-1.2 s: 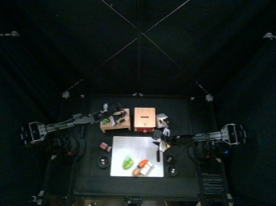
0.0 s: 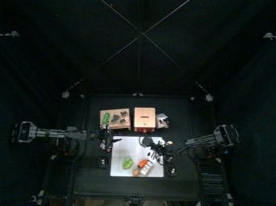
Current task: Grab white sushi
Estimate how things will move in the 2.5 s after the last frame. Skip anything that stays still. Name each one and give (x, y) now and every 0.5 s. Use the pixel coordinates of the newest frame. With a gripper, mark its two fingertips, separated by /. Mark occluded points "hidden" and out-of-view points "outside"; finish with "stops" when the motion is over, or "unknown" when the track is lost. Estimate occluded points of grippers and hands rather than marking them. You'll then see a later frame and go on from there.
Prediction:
left gripper: (122, 139)/(121, 139) (120, 139)/(119, 137) (117, 139)/(117, 135) stops
right gripper: (149, 160)/(147, 154) (148, 166)/(146, 158) (147, 172)/(144, 162) (146, 172)/(144, 163) stops

